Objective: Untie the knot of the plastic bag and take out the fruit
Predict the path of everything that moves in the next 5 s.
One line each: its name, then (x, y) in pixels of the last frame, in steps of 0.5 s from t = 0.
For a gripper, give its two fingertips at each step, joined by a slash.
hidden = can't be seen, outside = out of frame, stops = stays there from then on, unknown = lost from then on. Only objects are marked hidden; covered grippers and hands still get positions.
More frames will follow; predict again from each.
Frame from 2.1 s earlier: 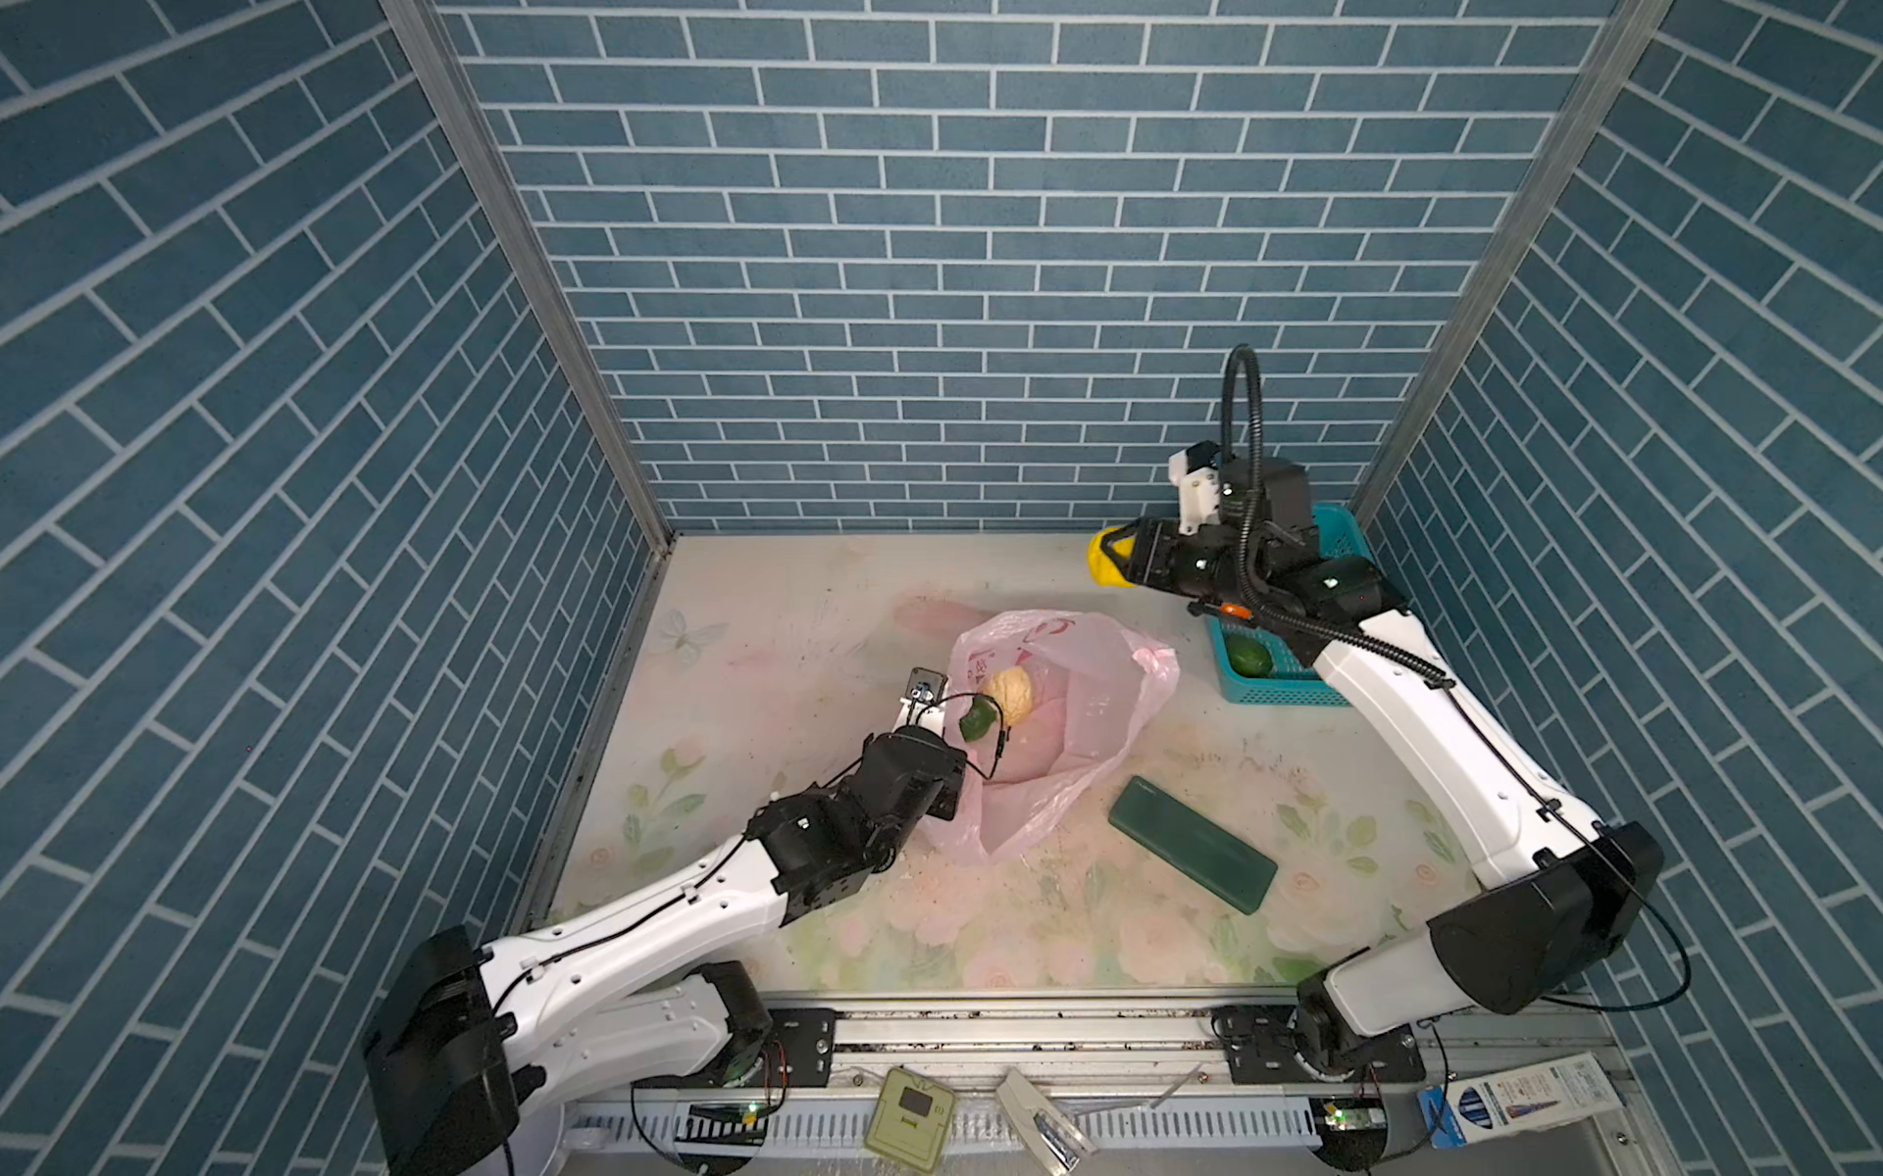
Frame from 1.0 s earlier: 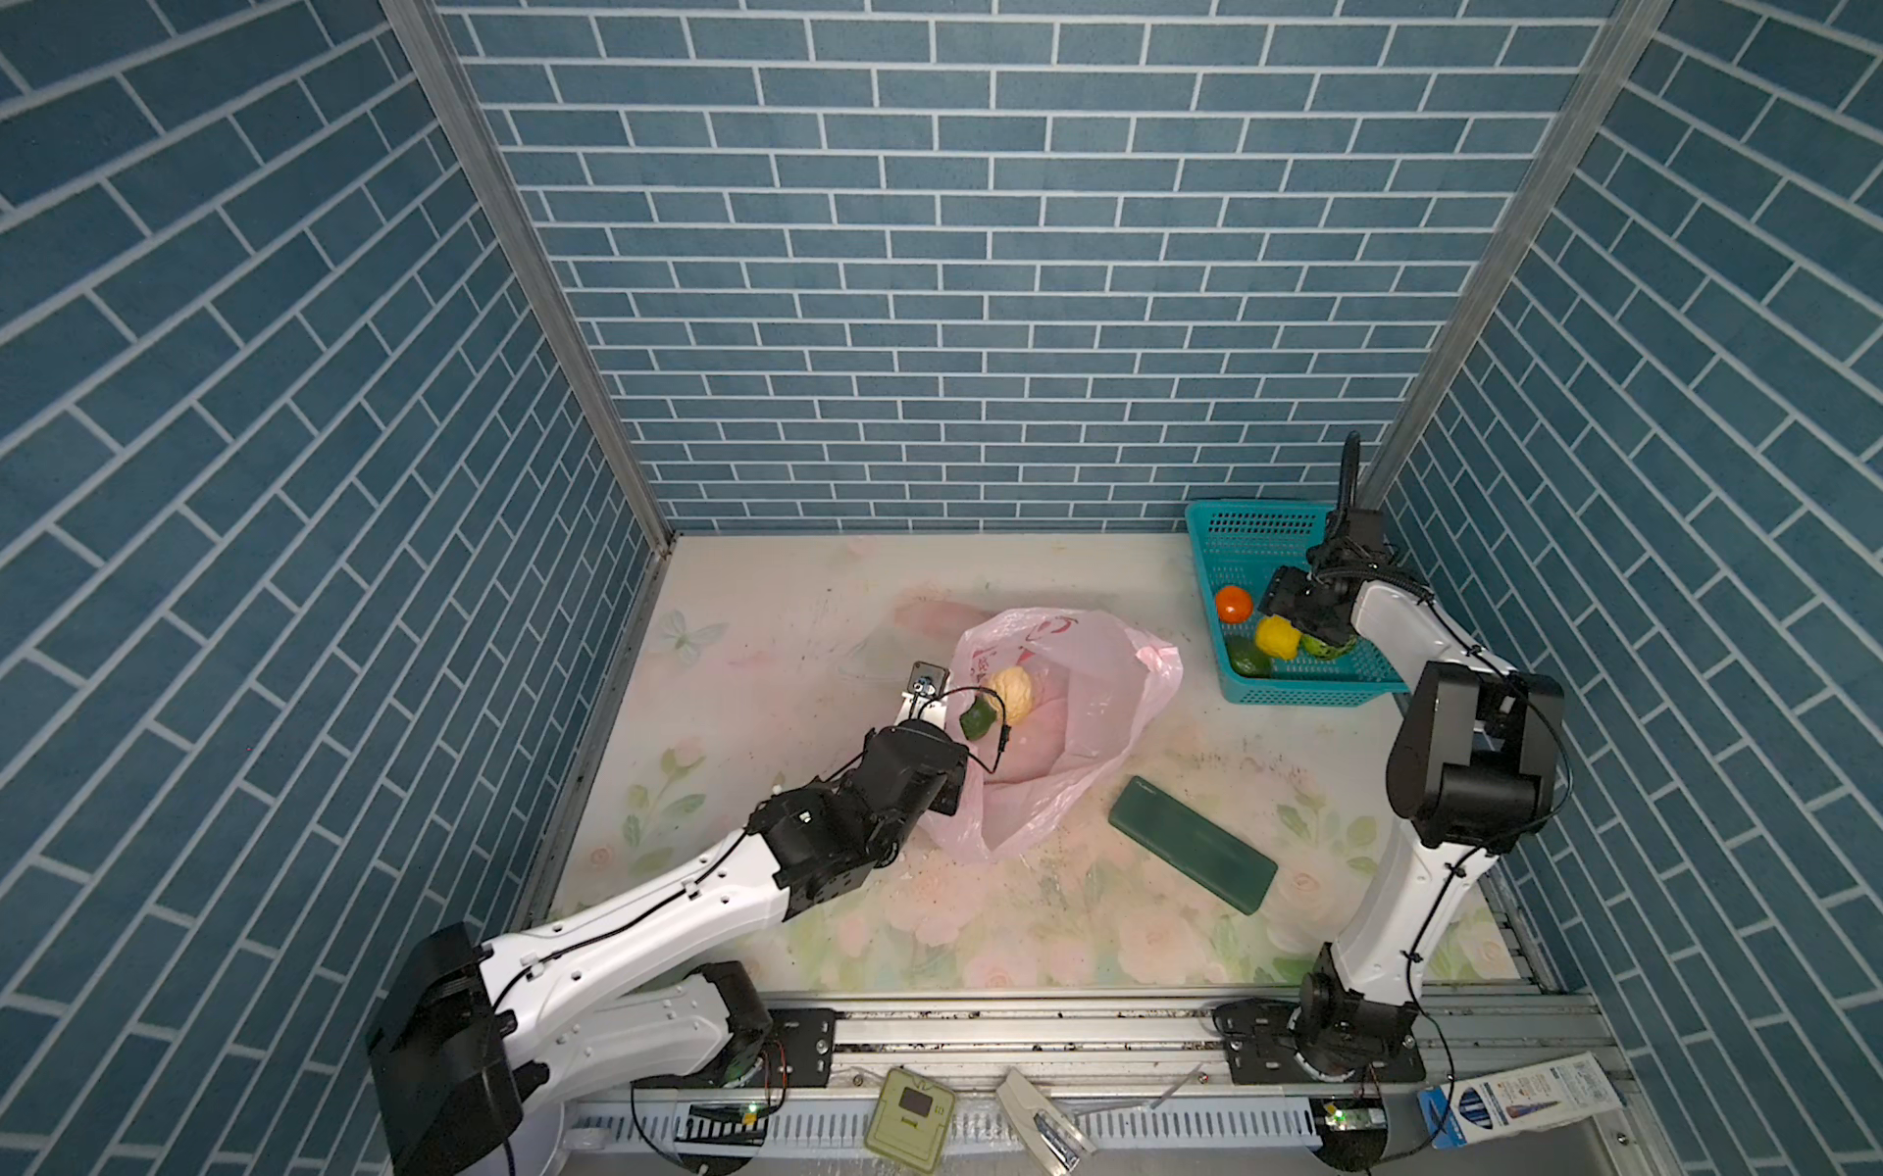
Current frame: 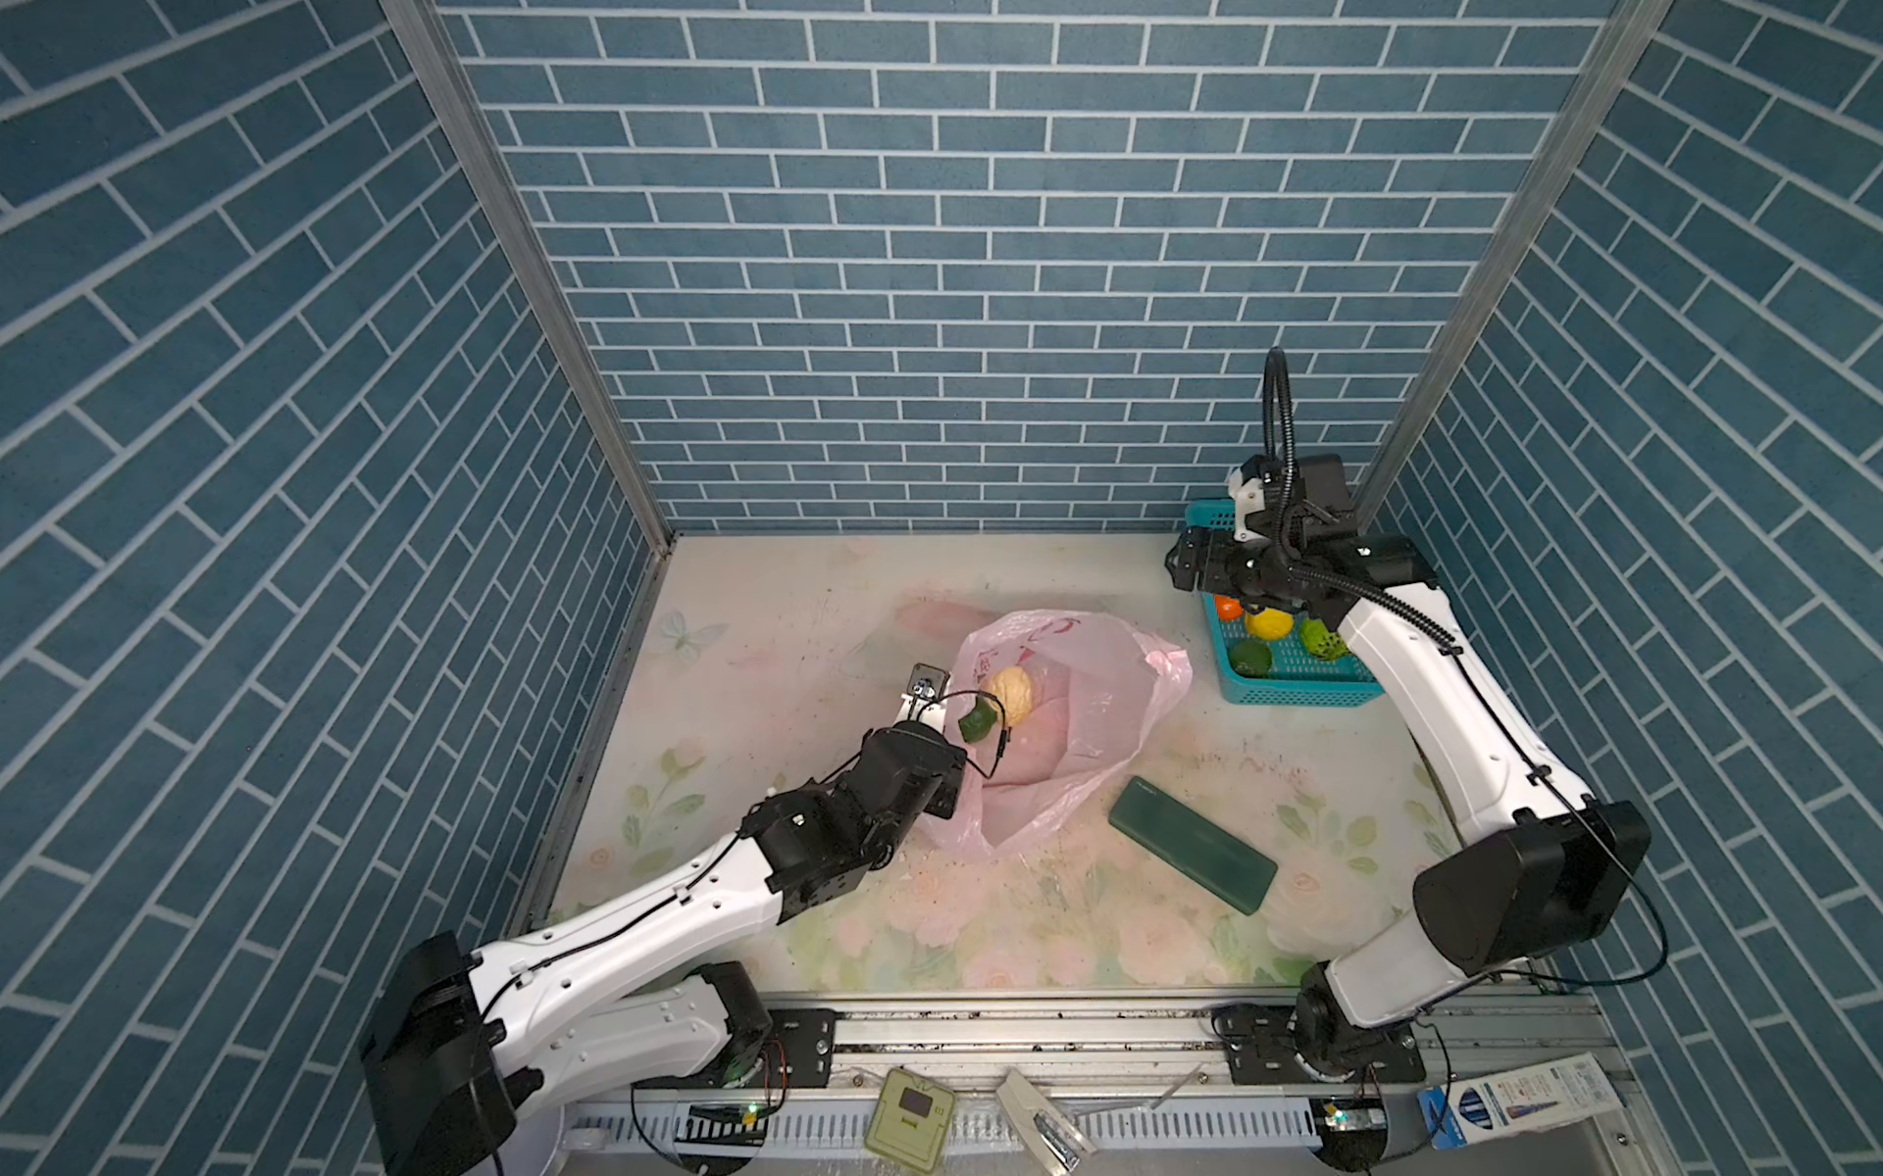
beige fruit: (1009, 694) (1009, 696) (1009, 694) (1010, 694) (1012, 700) hidden hidden hidden (1003, 706) (1035, 680) (1108, 609)
right gripper: (1171, 553)/(1174, 582) (1059, 613)/(1069, 648) (995, 680)/(1010, 719) (995, 728)/(1008, 765) (988, 726)/(995, 761) (997, 693)/(998, 730) (1000, 673)/(997, 711) (999, 679)/(995, 715) (997, 685)/(989, 723) (1024, 667)/(1018, 705) (1097, 600)/(1090, 638)

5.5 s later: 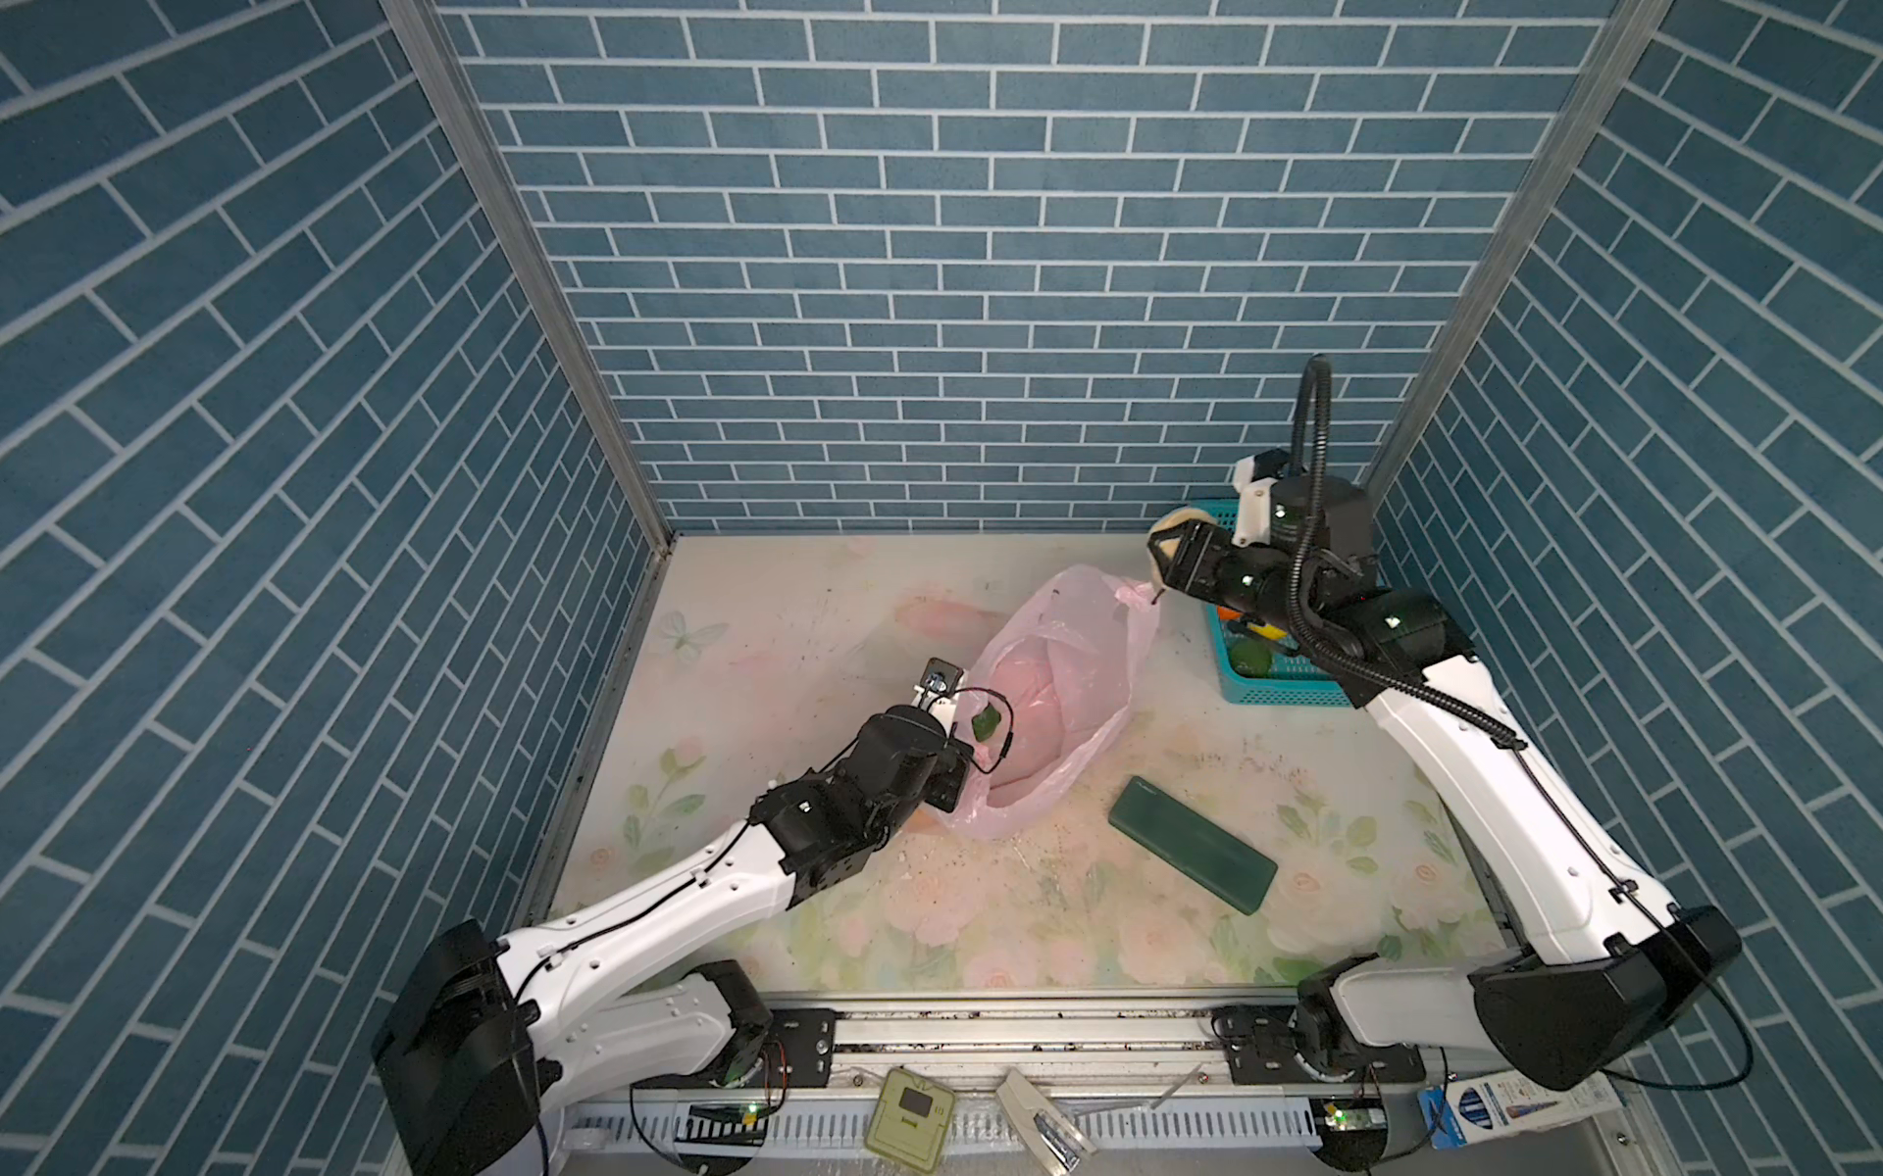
pink plastic bag: (1041, 703) (1041, 703) (1041, 703) (1041, 703) (1041, 703) (1038, 706) (1035, 713) (1033, 722) (1038, 738) stops
beige fruit: (1180, 538) (1232, 562) (1284, 586) (1289, 562) (1274, 562) hidden (1274, 562) stops
right gripper: (1171, 532)/(1162, 570) (1223, 550)/(1225, 586) (1275, 567)/(1288, 602) (1286, 556)/(1300, 591) (1258, 553)/(1274, 586) (1133, 547)/(1141, 582) (996, 614)/(1021, 652) (990, 698)/(1011, 737) (1023, 775)/(1044, 816) (1004, 800)/(1022, 844) (967, 741)/(973, 781)

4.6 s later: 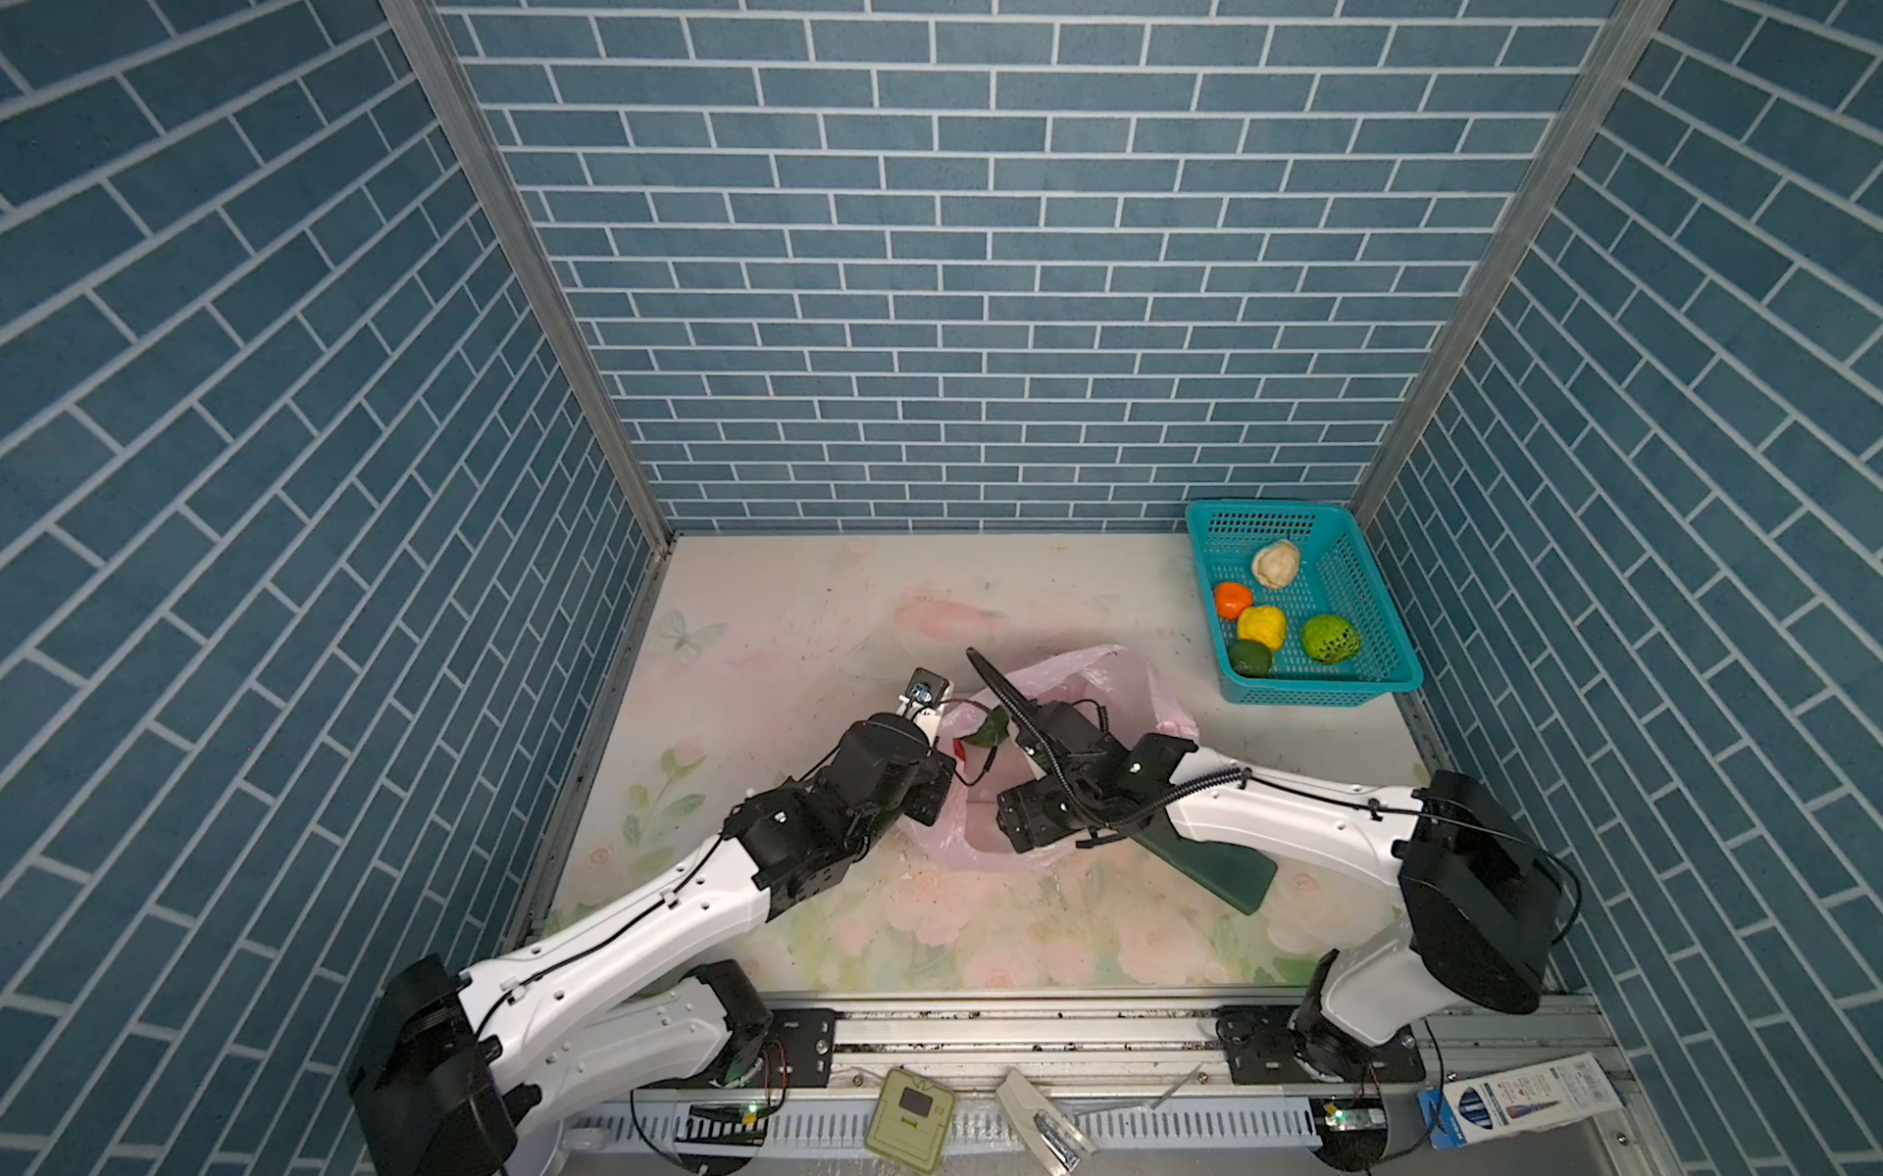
dark green fruit: (989, 729) (974, 738) hidden hidden (989, 729) (989, 724) (991, 714) (1078, 629) (1212, 563) (1296, 576) (1302, 593)
right gripper: (997, 803)/(1015, 847) (959, 726)/(962, 764) (962, 719)/(965, 755) (967, 717)/(970, 753) (978, 712)/(979, 750) (983, 706)/(985, 745) (995, 696)/(995, 739) (1085, 615)/(1081, 656) (1213, 551)/(1212, 588) (1282, 562)/(1295, 596) (1270, 566)/(1283, 599)

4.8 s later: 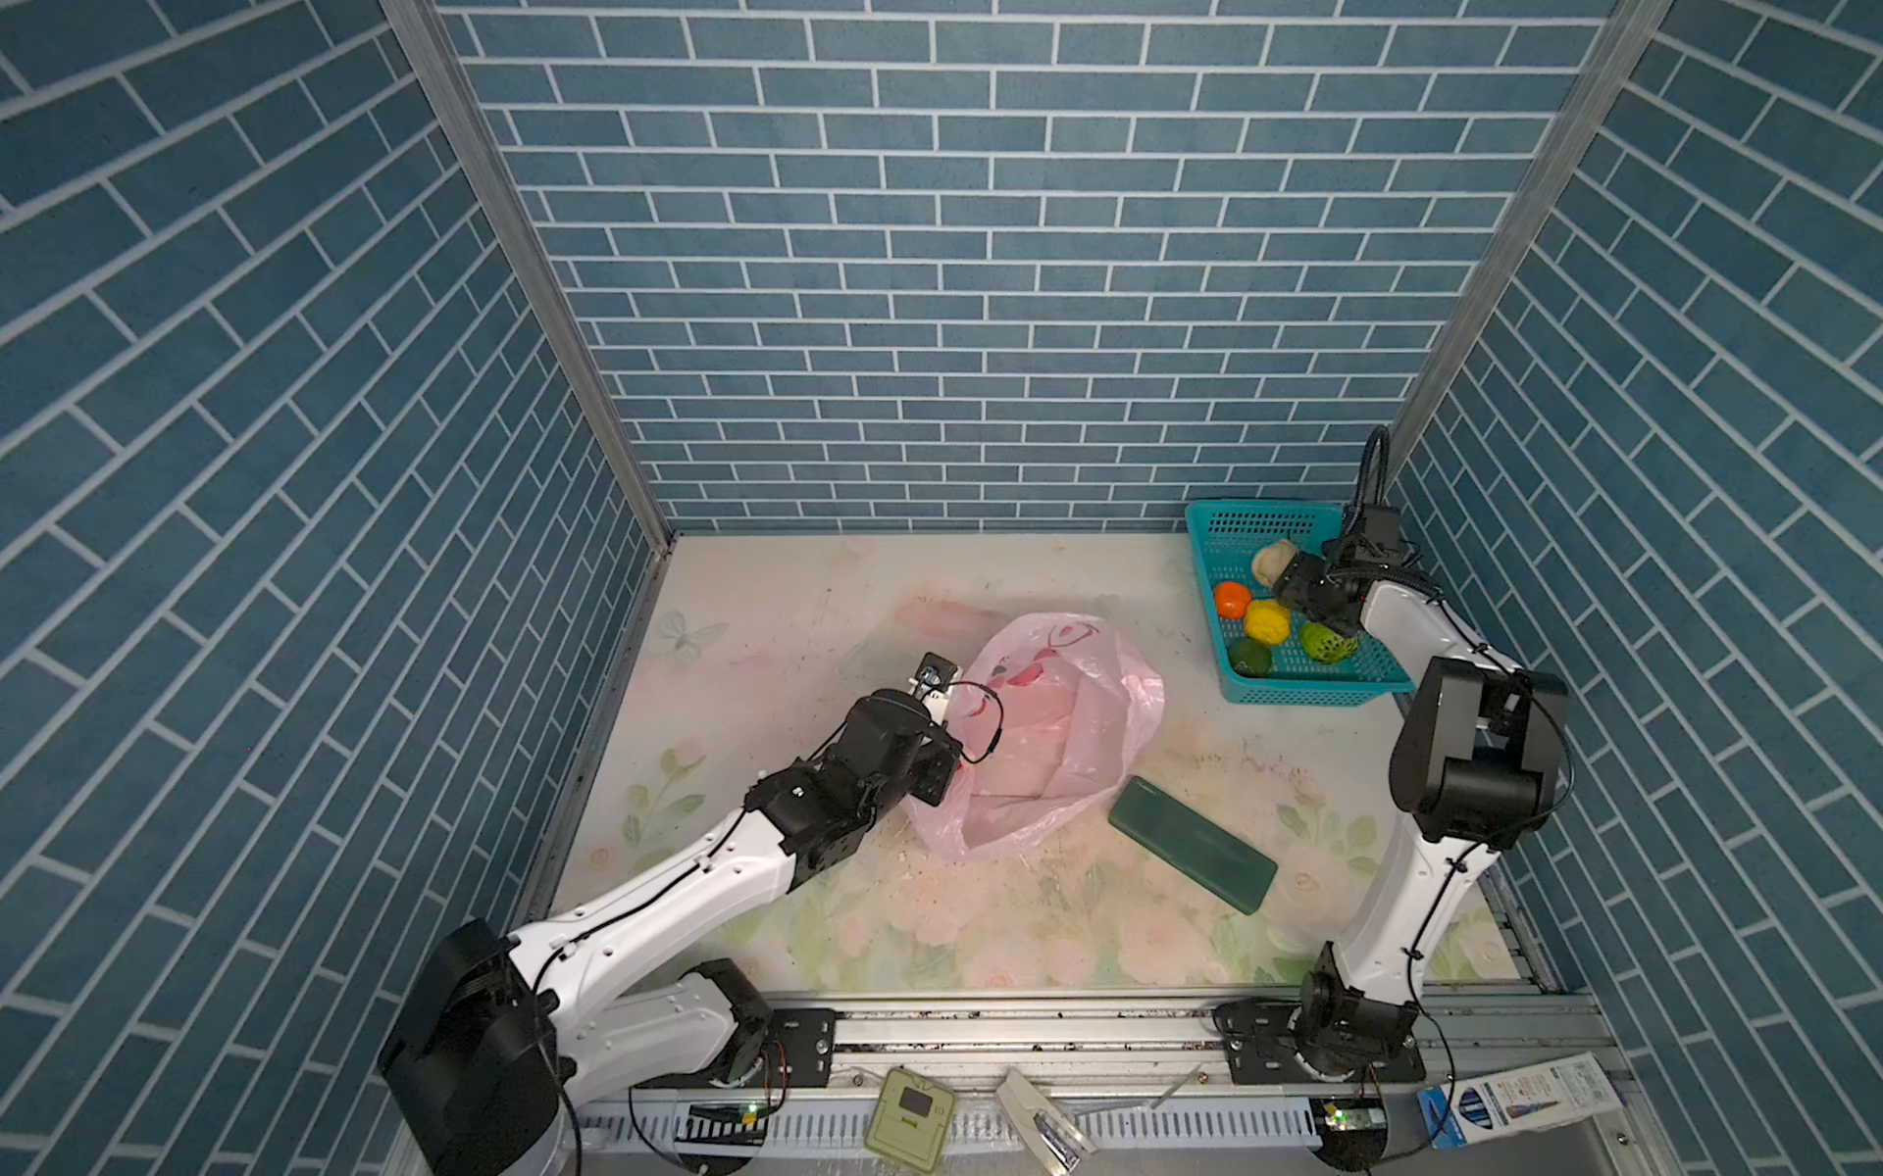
pink plastic bag: (1033, 735) (1034, 735) (1038, 735) (1043, 737) (1046, 738) (1066, 740) (1090, 744) (1089, 737) (1098, 733) (1098, 734) (1076, 733)
left gripper: (950, 741)/(959, 747) (950, 743)/(959, 748) (951, 743)/(960, 749) (955, 741)/(964, 747) (956, 741)/(965, 747) (976, 733)/(984, 740) (1002, 723)/(1008, 732) (996, 725)/(1002, 734) (987, 717)/(993, 726) (988, 714)/(994, 723) (984, 731)/(990, 740)
right gripper: (1286, 576)/(1300, 609) (1246, 552)/(1256, 584) (1184, 548)/(1193, 581) (1057, 632)/(1079, 667) (1042, 690)/(1061, 731) (1102, 721)/(1118, 765) (1143, 738)/(1159, 783) (1058, 721)/(1064, 766) (1032, 741)/(1033, 783) (1018, 742)/(1013, 781) (996, 722)/(997, 758)

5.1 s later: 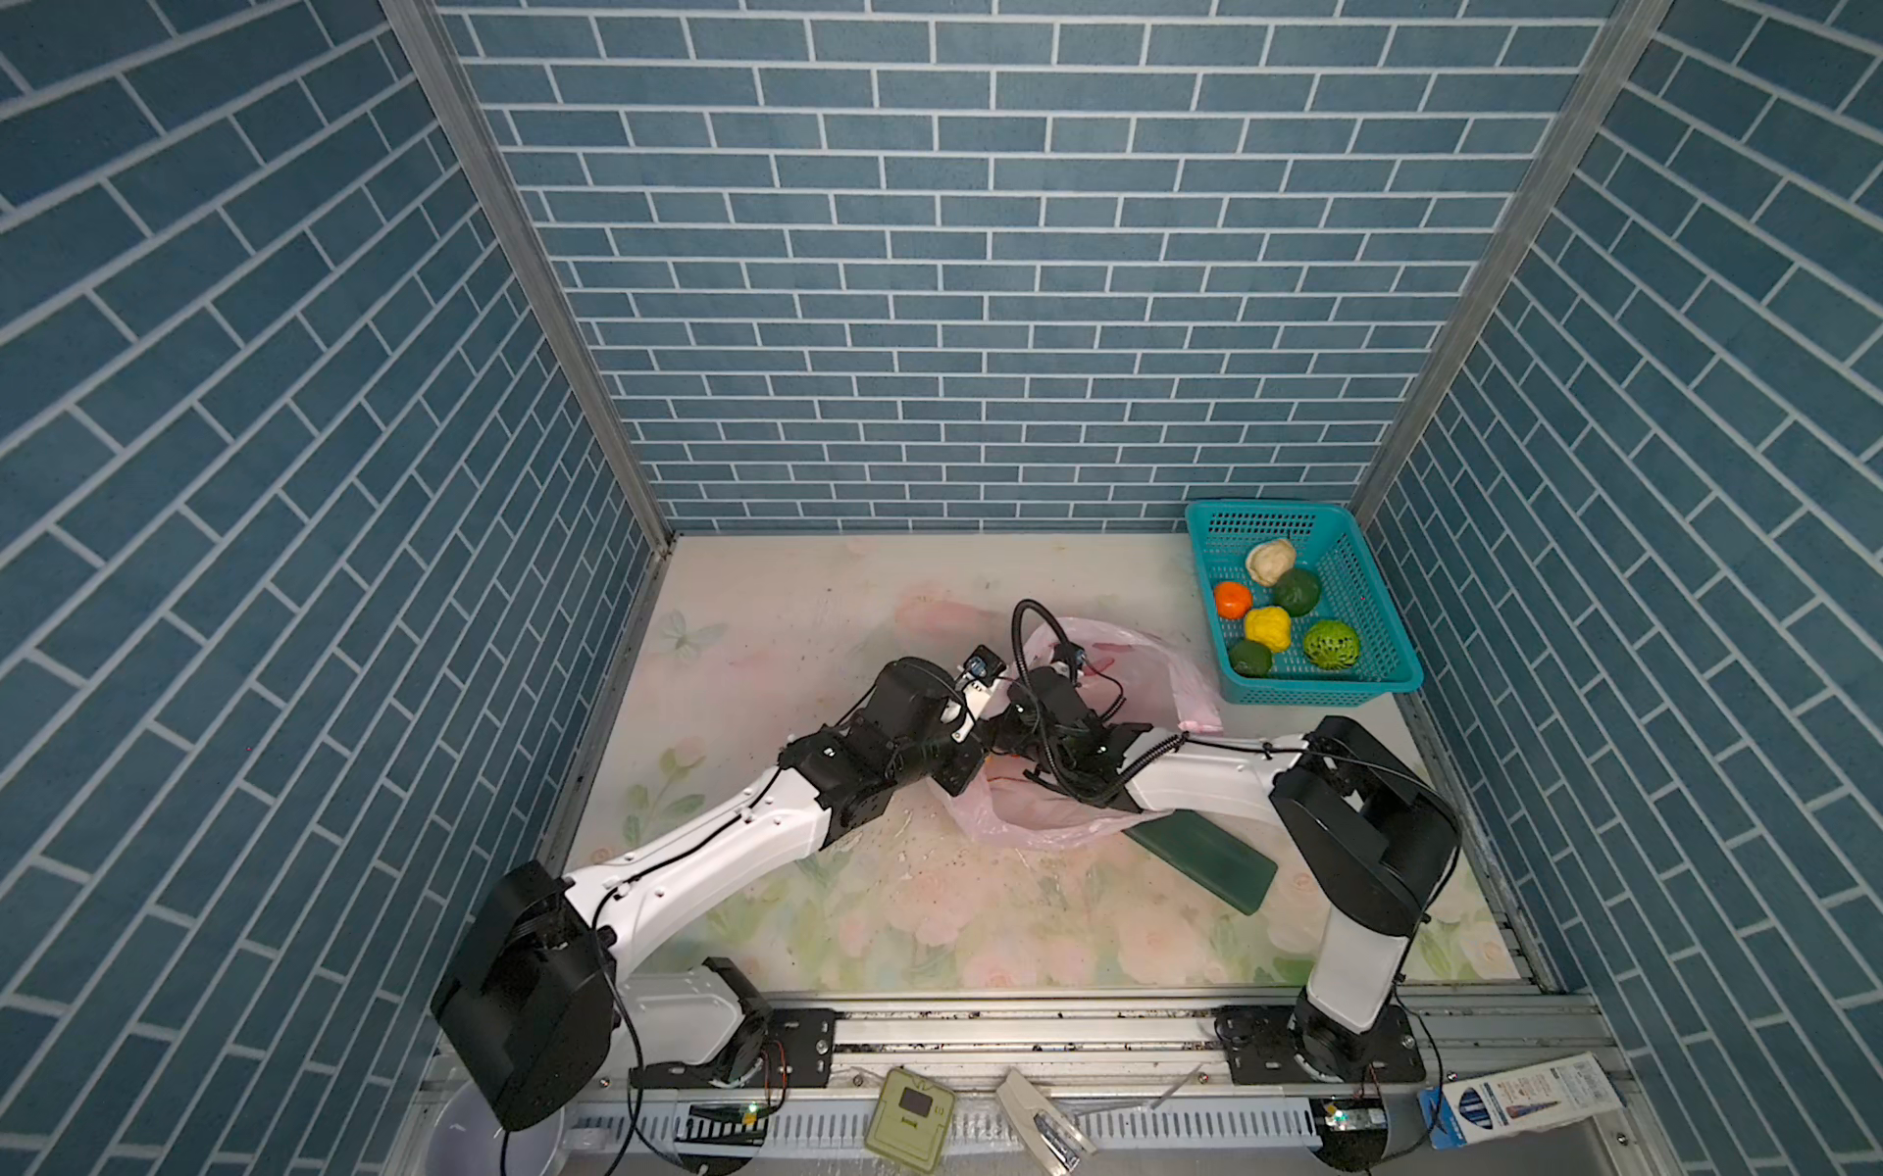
red fruit: hidden hidden (1024, 738) (1028, 740) (1039, 726) (1069, 681) (1100, 636) (1179, 589) (1292, 591) (1295, 647) (1333, 670)
right gripper: (992, 717)/(994, 753) (997, 711)/(1006, 750) (1006, 714)/(1027, 753) (1010, 717)/(1034, 749) (1018, 704)/(1045, 734) (1049, 654)/(1074, 687) (1079, 604)/(1103, 640) (1163, 556)/(1184, 594) (1280, 564)/(1303, 603) (1289, 585)/(1312, 623) (1292, 582)/(1312, 620)

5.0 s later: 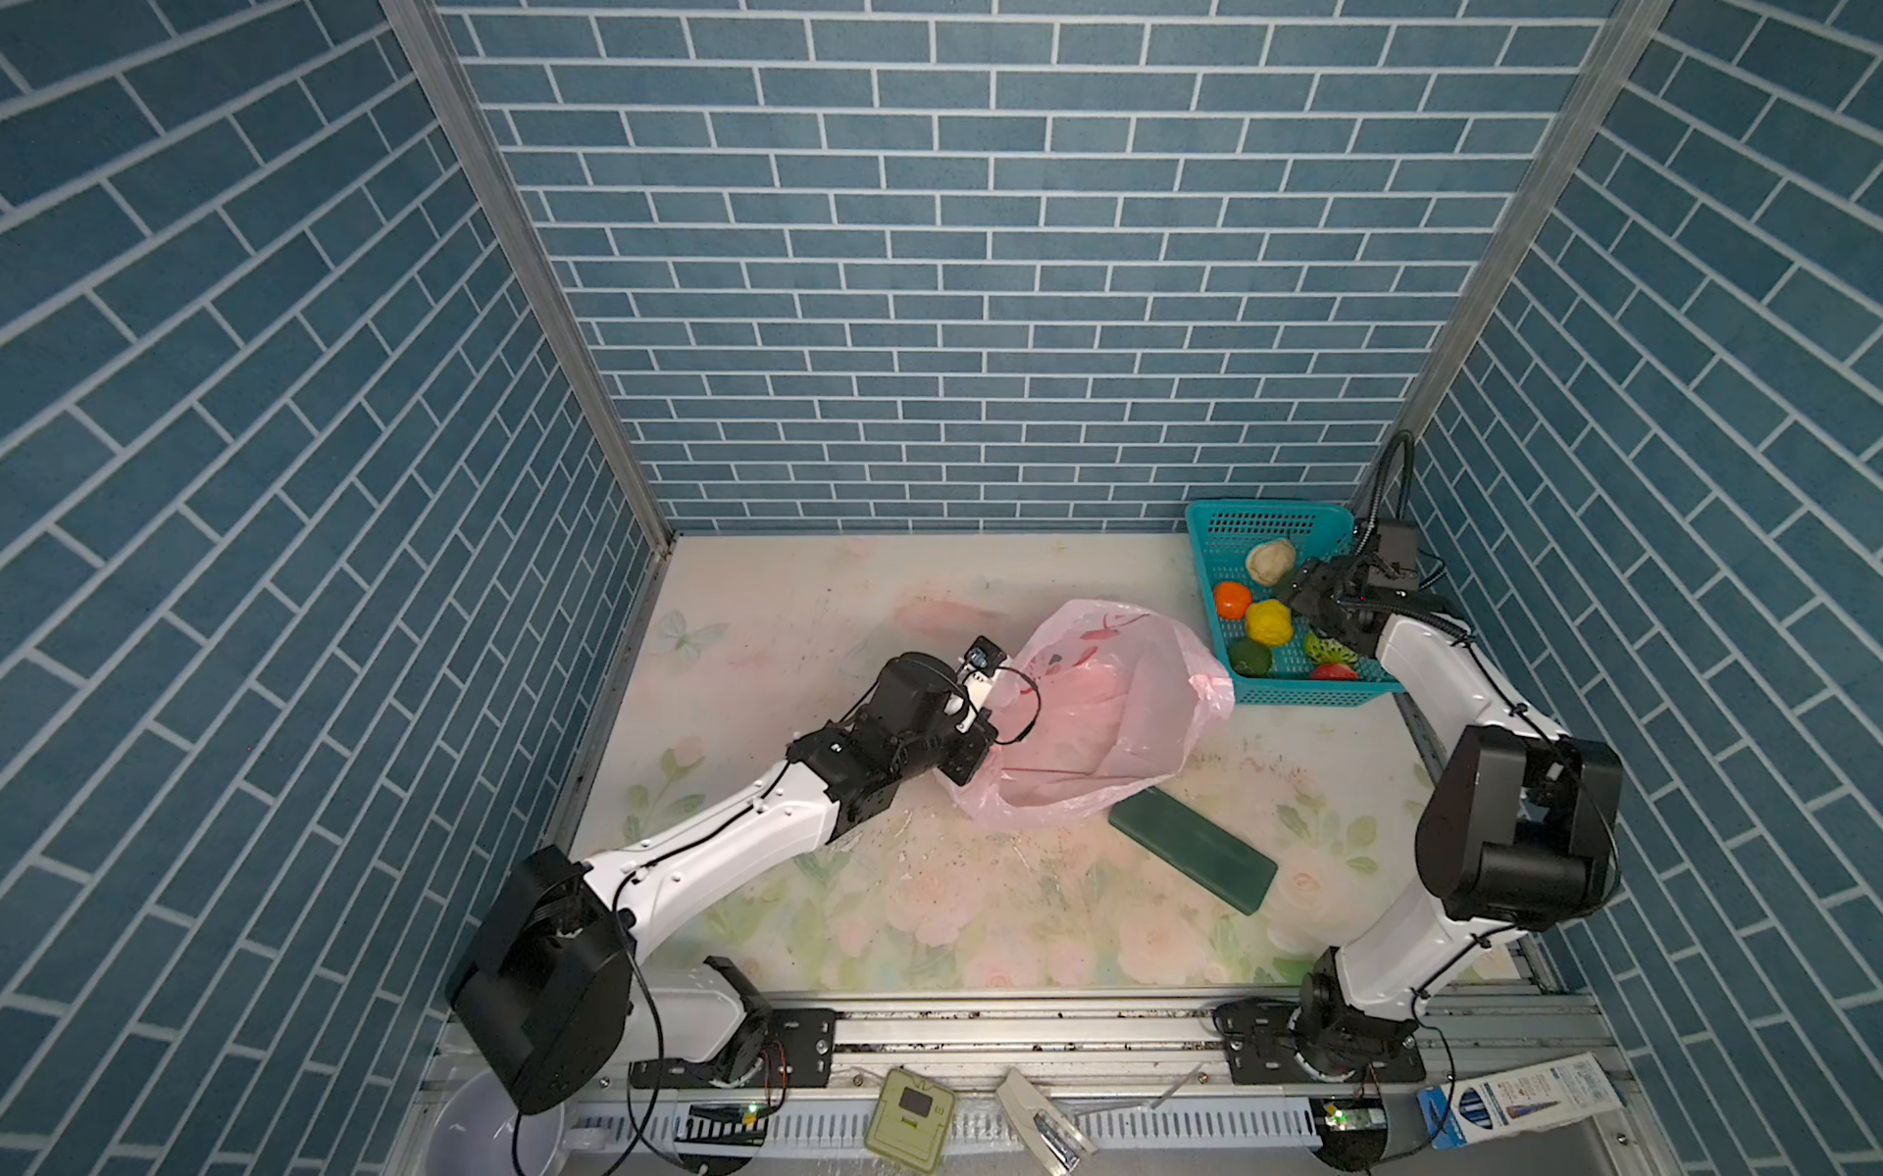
right gripper: (1292, 582)/(1312, 620) (1197, 576)/(1212, 612) (1096, 637)/(1115, 674) (1034, 697)/(1051, 734) (1030, 756)/(1039, 791) (1018, 782)/(1024, 814) (1012, 764)/(1015, 806) (990, 733)/(996, 771) (979, 729)/(982, 769) (983, 723)/(984, 764) (1001, 707)/(1001, 748)

